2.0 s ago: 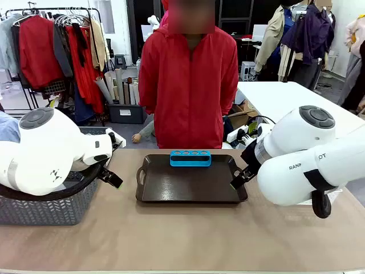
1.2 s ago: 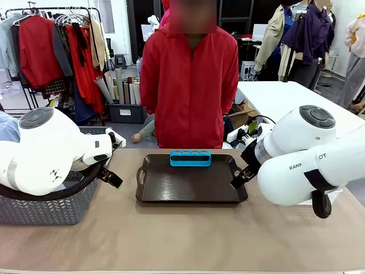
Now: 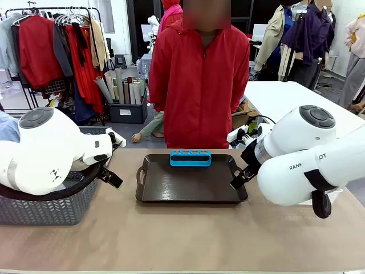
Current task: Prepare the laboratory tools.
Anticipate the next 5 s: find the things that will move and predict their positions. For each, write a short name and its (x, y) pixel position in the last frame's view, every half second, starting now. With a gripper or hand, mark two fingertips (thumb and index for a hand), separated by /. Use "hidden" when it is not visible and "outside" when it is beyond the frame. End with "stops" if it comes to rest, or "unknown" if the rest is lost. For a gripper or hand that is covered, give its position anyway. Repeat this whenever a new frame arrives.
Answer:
hand on the right: outside outside outside outside outside outside outside outside outside (238, 149)/(241, 156) (252, 129)/(257, 134)
robot's left gripper: (119, 188)/(101, 176) (129, 185)/(112, 174) (125, 166)/(113, 154) (116, 156)/(107, 144) (117, 156)/(107, 144) (126, 143)/(120, 131) (113, 108)/(110, 98) (100, 93)/(97, 83) (88, 86)/(84, 75) stops
robot's right gripper: (251, 174)/(234, 187) (240, 177)/(223, 190) (248, 156)/(233, 169) (258, 141)/(245, 153) (259, 142)/(246, 153) (245, 130)/(235, 142) (260, 93)/(252, 102) (278, 71)/(270, 80) (284, 61)/(276, 68) (287, 59)/(281, 65) (288, 59)/(281, 65)

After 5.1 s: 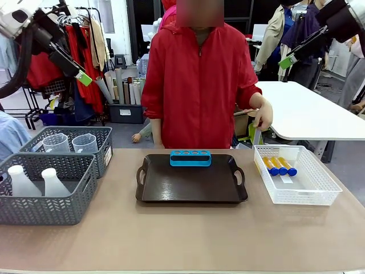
blue-capped tube of orange liquid: (287, 167) (287, 167) (290, 168) (269, 127) (245, 90) (221, 54) (200, 21) (197, 6) (198, 6) (205, 40) (207, 121)
hand on the right: (255, 126)/(261, 130) (287, 164)/(298, 168) (289, 168)/(301, 174) (271, 120)/(279, 126) (248, 81)/(252, 83) (225, 44)/(223, 42) (207, 12)/(200, 7) (205, 2)/(198, 0) outside (209, 29)/(204, 24) (206, 118)/(208, 110)
robot's left gripper: (89, 83)/(84, 73) (89, 83)/(84, 73) (87, 84)/(81, 74) (59, 98)/(47, 86) (48, 122)/(27, 113) (50, 120)/(29, 111) (48, 136)/(25, 129) (45, 168)/(19, 164) (58, 179)/(32, 176) (62, 177)/(37, 175) (61, 179)/(40, 177)

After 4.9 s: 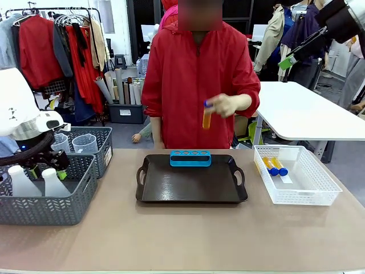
translucent conical flask: (56, 188) (56, 188) (54, 178) (50, 152) (54, 125) (57, 98) (76, 92) (106, 101) (137, 110) (166, 129) (181, 140)
blue-capped tube of orange liquid: (207, 115) (205, 141) (205, 152) stops
blue-capped tube of orange liquid: (279, 167) (279, 167) (279, 167) (279, 167) (279, 167) (279, 167) (278, 160) (277, 149) (276, 138) (242, 88) (213, 40)
hand on the right: (206, 110)/(208, 102) (205, 137)/(206, 135) (206, 141)/(211, 148) (219, 141)/(231, 148) (242, 149)/(253, 156) (265, 158)/(275, 163) (274, 154)/(284, 159) (274, 142)/(285, 146) (275, 131)/(286, 133) (243, 82)/(249, 77) (219, 33)/(215, 26)
robot's left gripper: (62, 178)/(39, 176) (57, 181)/(45, 180) (55, 175)/(44, 174) (45, 133)/(33, 130) (49, 92)/(38, 88) (54, 70)/(43, 65) (54, 71)/(43, 67) (89, 78)/(80, 73) (133, 96)/(128, 90) (165, 118)/(163, 112) (183, 132)/(181, 126)

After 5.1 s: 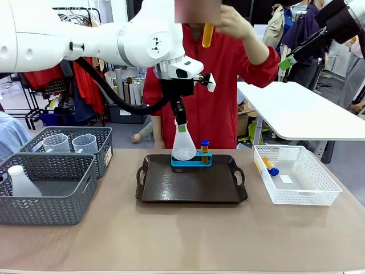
translucent conical flask: (184, 142) (186, 146) (194, 157) (199, 163) (204, 167) (208, 171) stops
blue-capped tube of orange liquid: (208, 31) (199, 8) hidden hidden hidden (196, 22) (195, 74) (193, 126) (196, 143) (196, 151) (196, 152)
hand on the right: (214, 24)/(209, 16) outside outside outside outside (200, 13)/(192, 7) (197, 66)/(191, 62) (194, 120)/(190, 117) (197, 134)/(193, 136) (201, 138)/(205, 145) (219, 132)/(230, 135)
robot's left gripper: (183, 132)/(181, 126) (184, 134)/(182, 128) (195, 147)/(194, 142) (204, 158)/(204, 152) (209, 164)/(209, 158) (210, 163)/(210, 157) (210, 161)/(209, 150) (210, 156)/(209, 144) (206, 145)/(205, 133) (189, 136)/(183, 124) (170, 117)/(162, 106)

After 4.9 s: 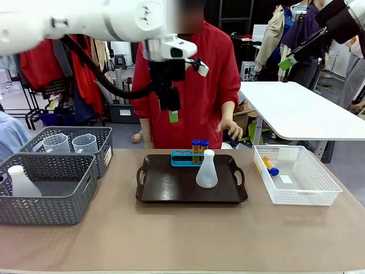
blue-capped tube of orange liquid: (270, 167) (270, 167) (270, 167) (274, 157) (260, 114) (214, 47) (199, 16) (195, 1) hidden hidden (189, 64)
hand on the right: (217, 131)/(230, 134) (236, 144)/(246, 147) (272, 164)/(283, 170) (273, 155)/(282, 161) (258, 107)/(265, 108) (213, 37)/(211, 27) (206, 9)/(199, 3) outside outside outside (190, 52)/(184, 46)
robot's left gripper: (174, 122)/(166, 111) (150, 97)/(143, 86) (118, 81)/(110, 70) (117, 83)/(108, 71) (106, 81)/(94, 71) (63, 89)/(45, 80) (49, 103)/(25, 100) (50, 104)/(27, 101) (52, 117)/(28, 114) (51, 131)/(28, 129) (55, 143)/(33, 141)

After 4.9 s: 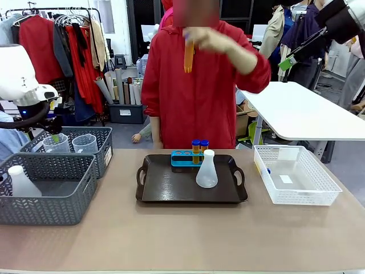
clear plastic measuring cup: (57, 148) (57, 148) (57, 148) (57, 148) (57, 148) (57, 148) (57, 147) (54, 137) (48, 112) (42, 85) (36, 63)
blue-capped tube of orange liquid: (189, 54) (188, 107) (187, 150) stops
blue-capped tube of orange liquid: (262, 167) (262, 167) (262, 167) (262, 167) (262, 167) (262, 167) (267, 167) (273, 163) (254, 122) (228, 72) (208, 33)
hand on the right: (190, 41)/(184, 34) (190, 96)/(185, 94) (190, 141)/(185, 142) (204, 133)/(208, 135) (219, 130)/(225, 133) (256, 154)/(265, 158) (265, 162)/(276, 169) (269, 159)/(281, 162) (253, 116)/(259, 116) (231, 64)/(231, 60) (214, 22)/(208, 16)
robot's left gripper: (54, 142)/(32, 140) (56, 146)/(35, 143) (57, 149)/(37, 146) (59, 151)/(39, 150) (59, 153)/(39, 151) (54, 154)/(44, 153) (49, 153)/(46, 153) (47, 142)/(43, 142) (43, 109)/(40, 108) (30, 79)/(27, 78) (21, 65)/(18, 64)

